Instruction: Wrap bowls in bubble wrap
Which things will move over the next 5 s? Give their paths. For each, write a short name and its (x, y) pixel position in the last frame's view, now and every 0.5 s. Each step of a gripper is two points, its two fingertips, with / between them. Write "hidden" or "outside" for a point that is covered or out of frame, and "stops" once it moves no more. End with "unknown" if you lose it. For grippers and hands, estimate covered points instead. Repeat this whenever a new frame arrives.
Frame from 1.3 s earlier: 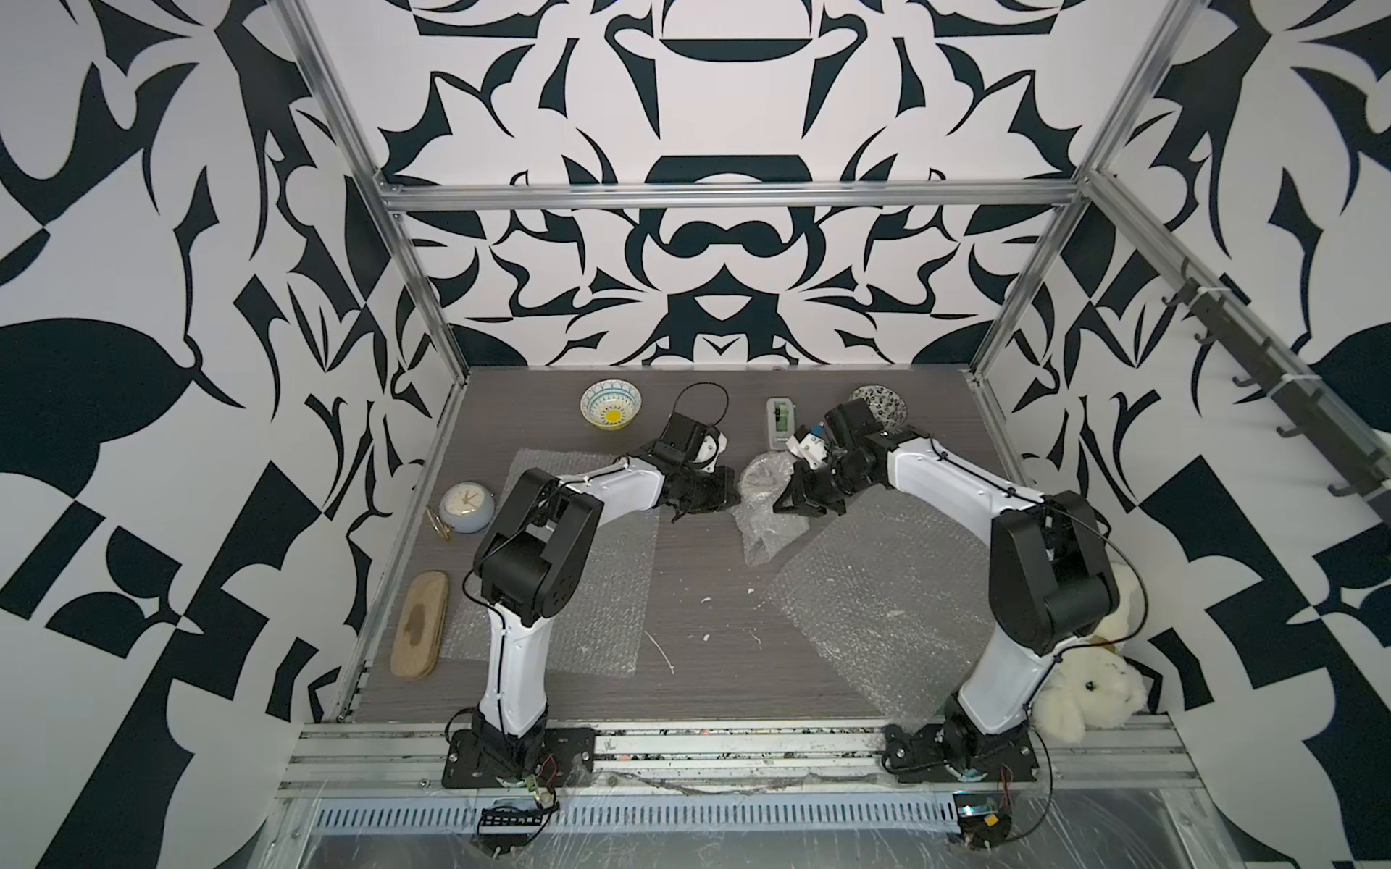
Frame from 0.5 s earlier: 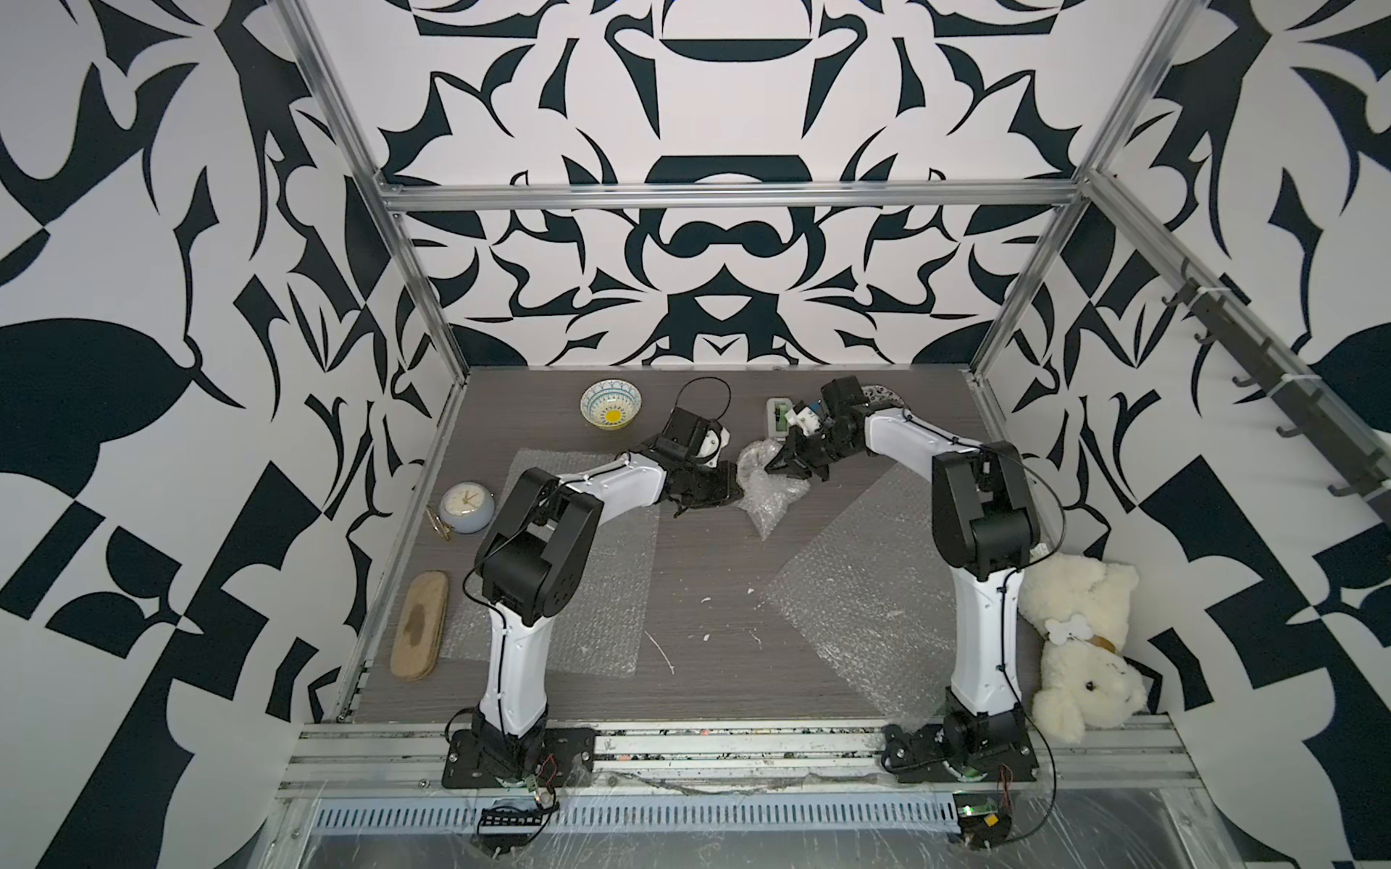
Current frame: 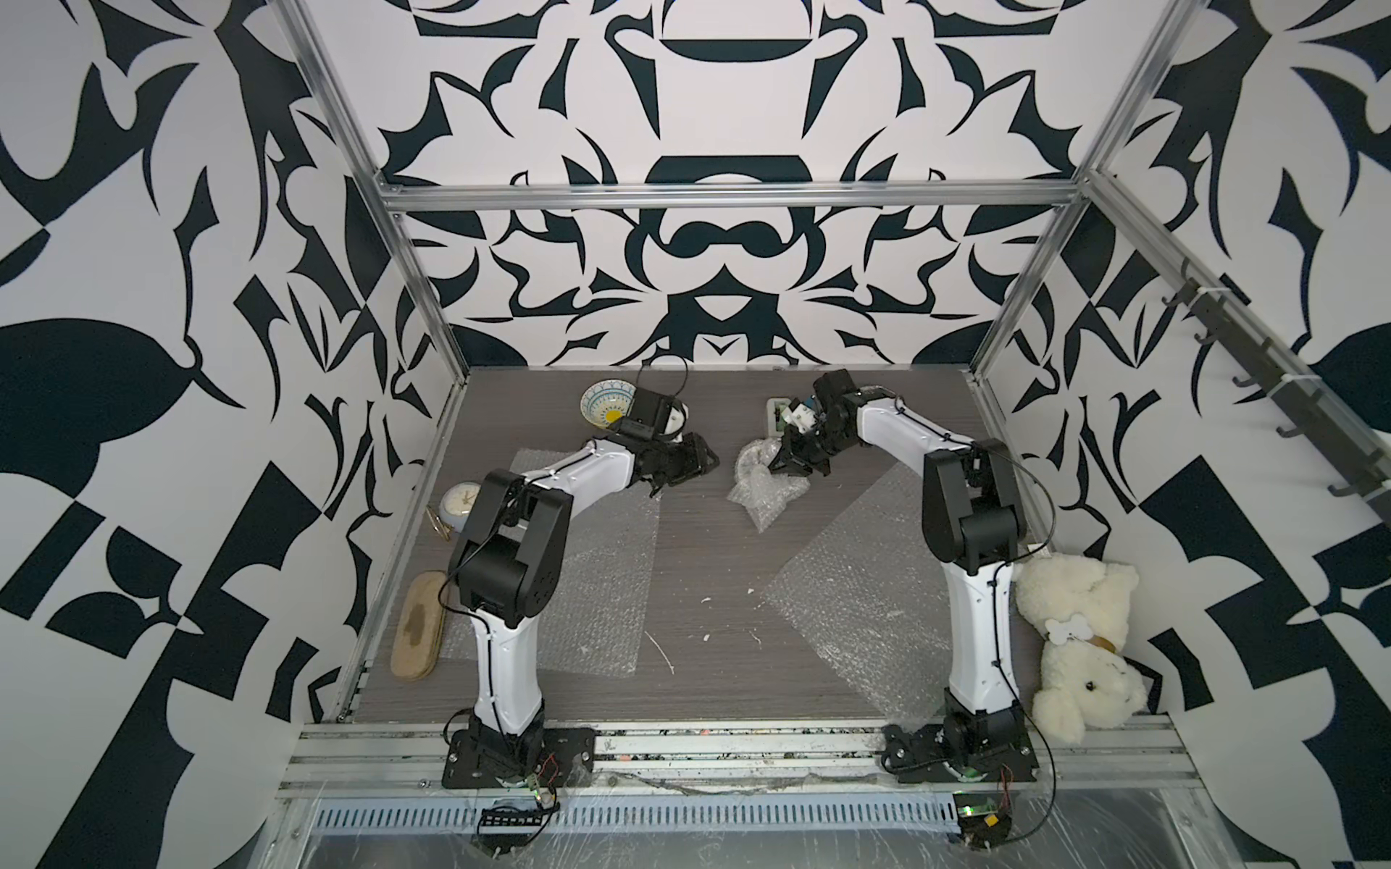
bubble-wrapped bowl: (765, 480) (766, 489) (767, 499) (769, 512) (773, 510) (769, 507) (766, 509) (762, 509) stops
left gripper: (719, 465)/(715, 456) (728, 476)/(724, 467) (737, 487)/(734, 478) (744, 500)/(743, 491) (751, 513)/(749, 504) (747, 511)/(748, 501) (750, 512)/(754, 498) (747, 512)/(752, 498) (737, 511)/(741, 498) stops
right gripper: (767, 465)/(774, 471) (764, 468)/(771, 474) (761, 471)/(768, 476) (757, 480)/(764, 484) (751, 488)/(759, 493) (750, 485)/(757, 490) (751, 481)/(758, 485) (751, 478)/(758, 482) (749, 469)/(756, 474) (747, 456)/(756, 462) (746, 475)/(755, 481)

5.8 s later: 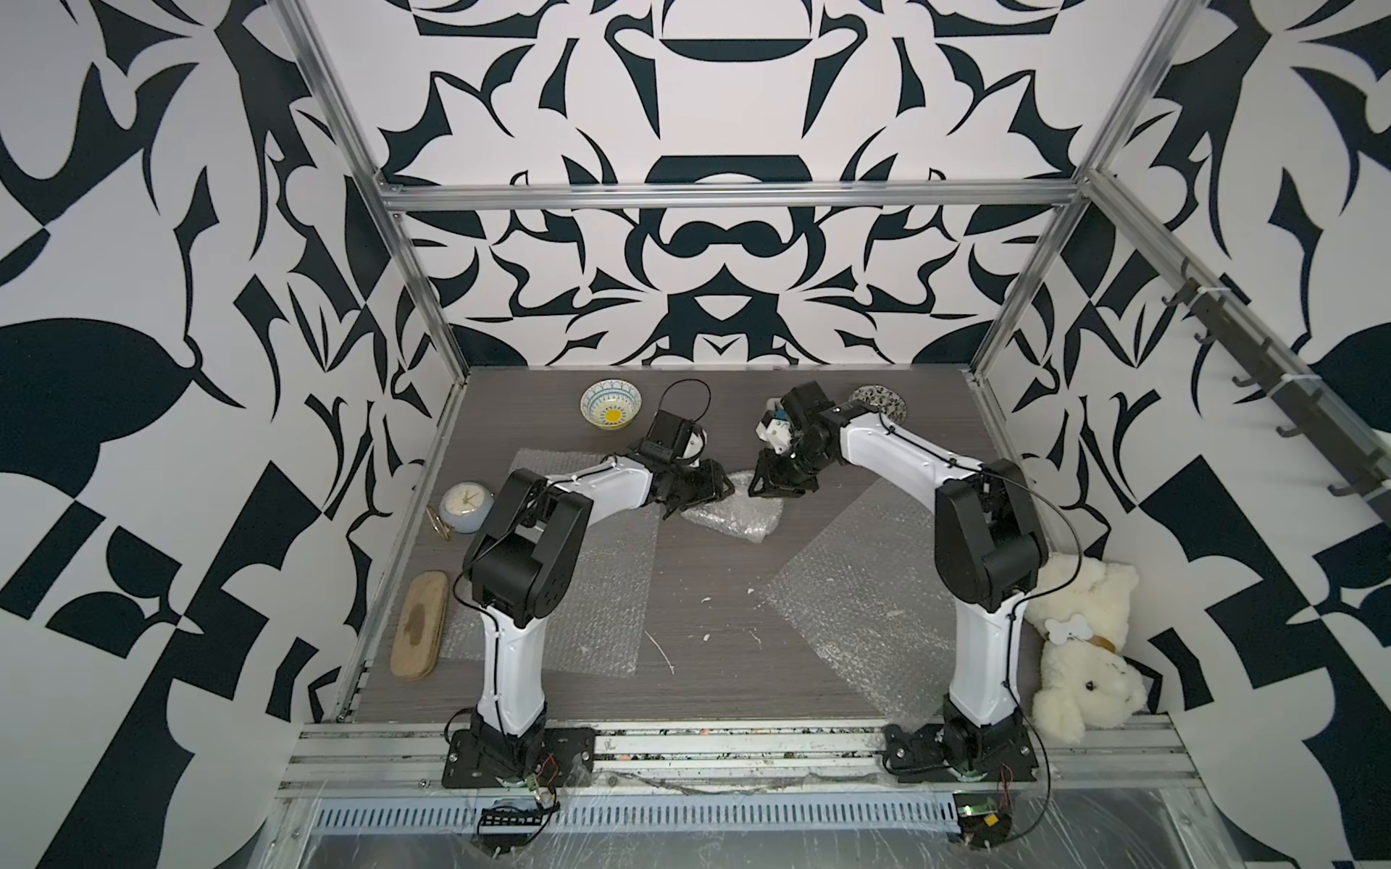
bubble-wrapped bowl: (739, 506) (740, 504) (737, 506) (734, 505) (726, 491) stops
left gripper: (728, 498)/(735, 487) (726, 497)/(733, 486) (727, 493)/(732, 482) (716, 462)/(721, 449) (704, 517)/(715, 504) (693, 513)/(702, 502) stops
right gripper: (748, 491)/(759, 498) (744, 457)/(755, 463) (738, 492)/(749, 496) (751, 502)/(760, 506) (741, 500)/(752, 508) (730, 495)/(741, 506) (762, 459)/(772, 470) (811, 421)/(821, 432) (784, 429)/(792, 438) (778, 424)/(785, 432) (774, 426)/(780, 432)

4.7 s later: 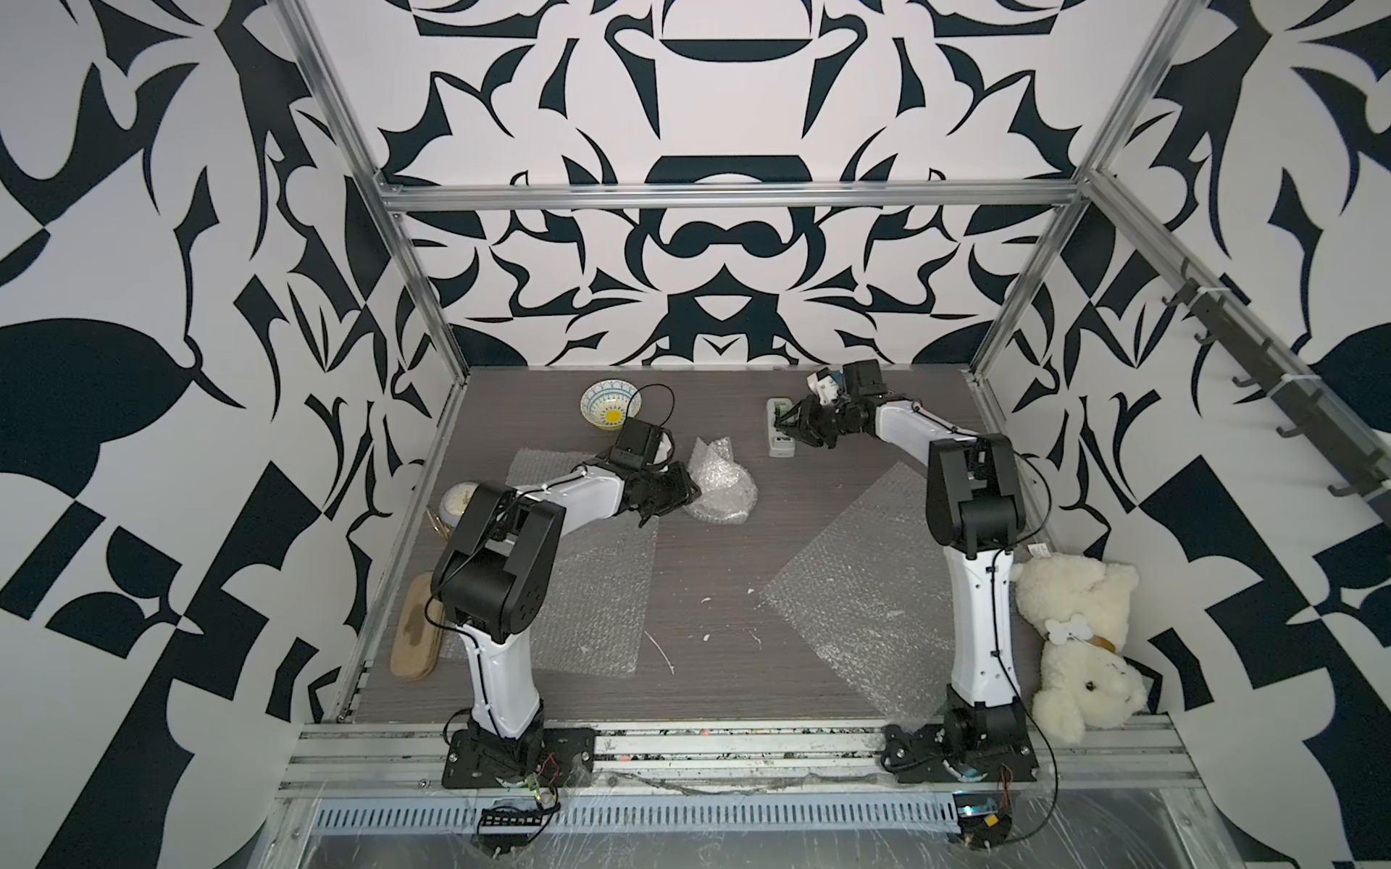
left gripper: (691, 502)/(700, 493) (691, 502)/(700, 493) (691, 502)/(700, 493) (691, 502)/(700, 493) (691, 502)/(700, 493) (691, 502)/(700, 493) (691, 502)/(700, 493) (691, 502)/(700, 493) (692, 501)/(701, 492) (699, 489)/(707, 479) (708, 473)/(715, 462)
right gripper: (774, 426)/(780, 432) (774, 426)/(780, 432) (774, 426)/(779, 431) (776, 428)/(780, 432) (777, 431)/(781, 436) (779, 438)/(783, 443) (783, 463)/(788, 468) (790, 468)/(794, 472) (797, 469)/(801, 474) (772, 450)/(776, 455) (737, 463)/(742, 468)

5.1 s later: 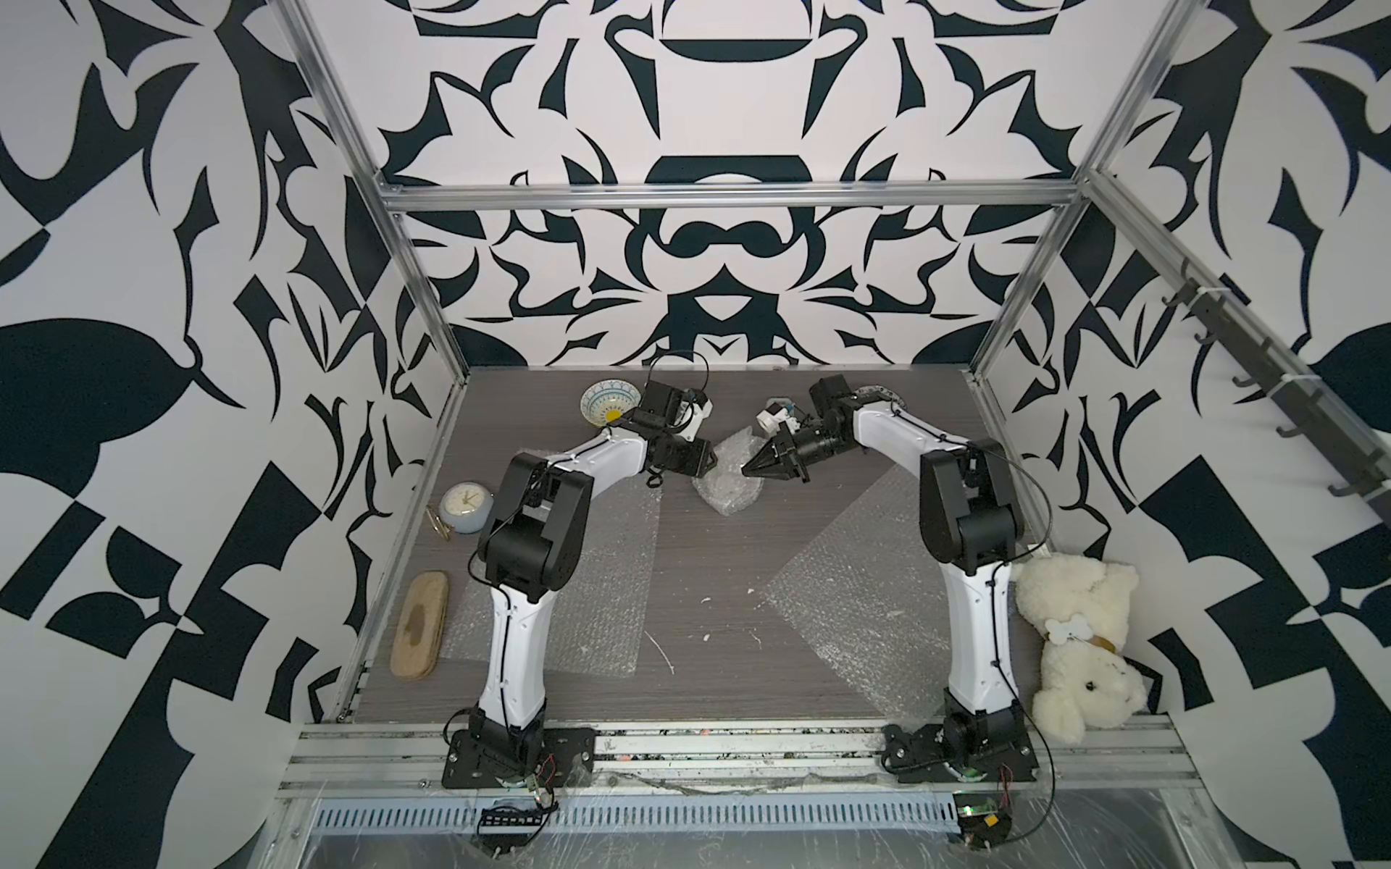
left gripper: (709, 471)/(717, 461) (711, 465)/(719, 454) (713, 458)/(722, 448) (719, 452)/(728, 441) (739, 478)/(745, 467) (740, 474)/(747, 464) (741, 470)/(749, 461) (743, 480)/(750, 471) stops
right gripper: (741, 469)/(745, 474) (745, 487)/(750, 491) (748, 487)/(752, 491) (750, 487)/(754, 491) (750, 487)/(754, 491) (750, 488)/(754, 492) (750, 489)/(754, 493) (750, 489)/(754, 493) (753, 487)/(759, 497) (757, 483)/(765, 494) (770, 465)/(779, 476)

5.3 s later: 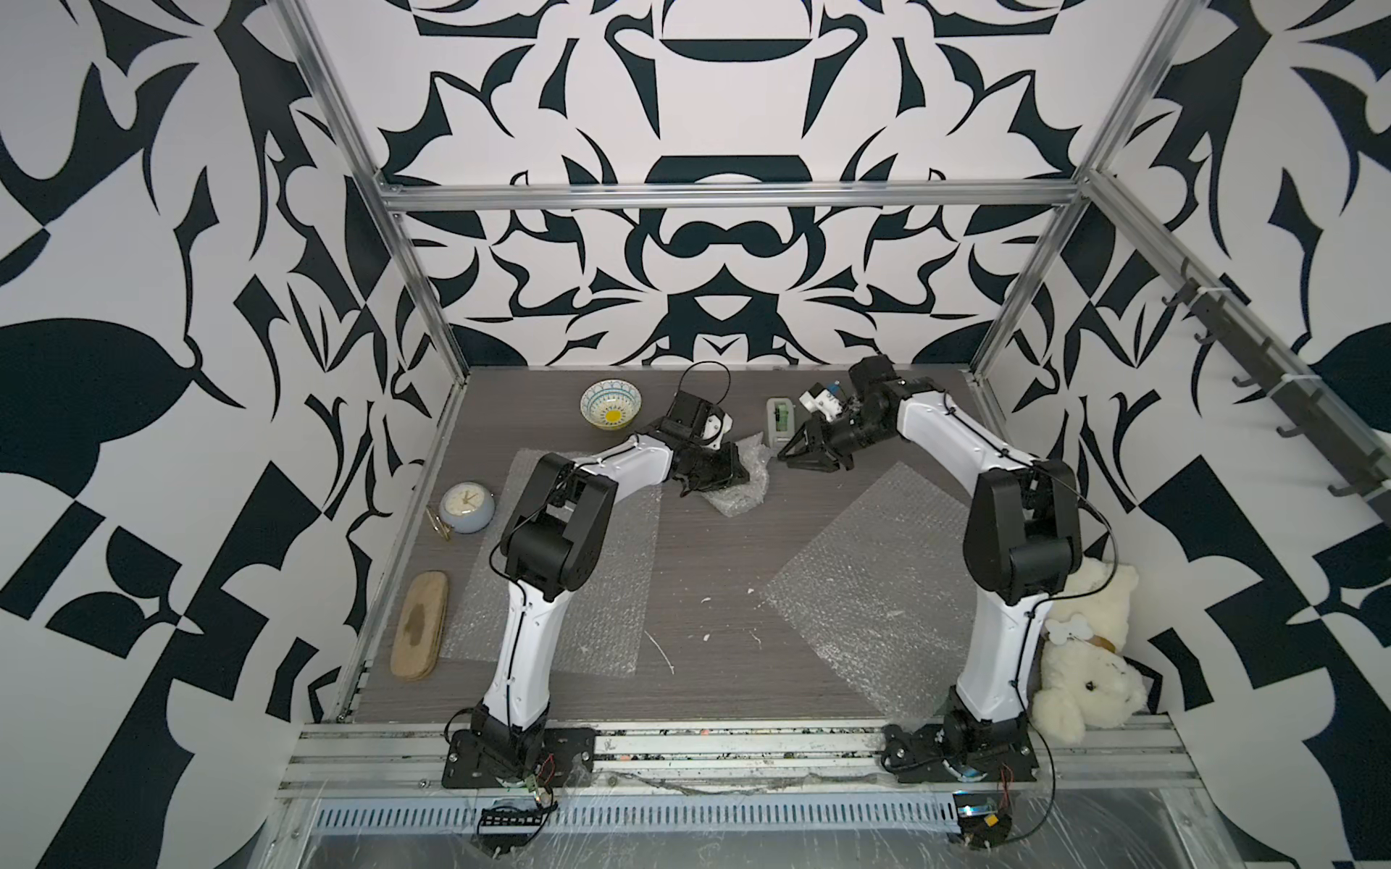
right gripper: (778, 454)/(787, 465) (748, 478)/(759, 484) (762, 476)/(773, 483) (765, 482)/(775, 489) (762, 492)/(771, 498) (761, 498)/(769, 502) (761, 496)/(769, 500) (765, 489)/(774, 493) (766, 490)/(775, 493) (750, 501)/(760, 504) (733, 490)/(744, 495)

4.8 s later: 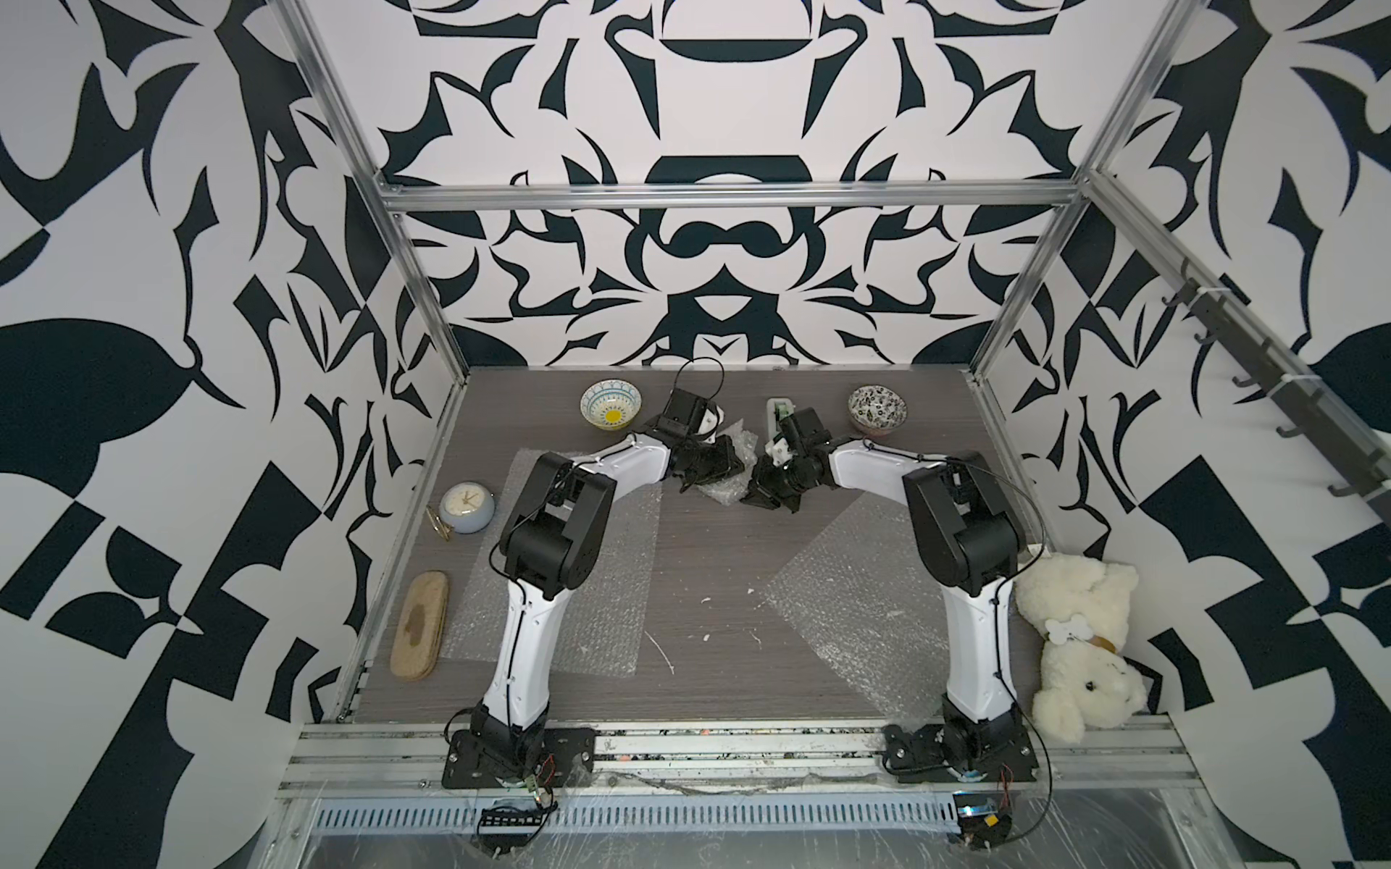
bubble-wrapped bowl: (726, 465) (709, 440) (704, 437) (706, 407) (709, 393) stops
bubble wrap sheet: (565, 558) (565, 558) (565, 558) (565, 558) (565, 558) (582, 557) (637, 553) (661, 552) stops
left gripper: (737, 474)/(743, 465) (729, 437)/(736, 429) (704, 421)/(710, 410) (672, 464)/(680, 452) (647, 513)/(654, 501) (644, 563)/(654, 552) (703, 561)/(712, 551) (700, 526)/(711, 517) (608, 438)/(619, 424) (583, 428)/(595, 413) (584, 426)/(594, 413)
right gripper: (739, 500)/(750, 504) (722, 471)/(733, 477) (708, 473)/(719, 479) (691, 444)/(702, 450) (724, 432)/(735, 440) (792, 448)/(803, 457) (792, 476)/(802, 485) (784, 487)/(795, 495) (776, 499)/(787, 506) (779, 511)/(789, 517) (780, 511)/(791, 517)

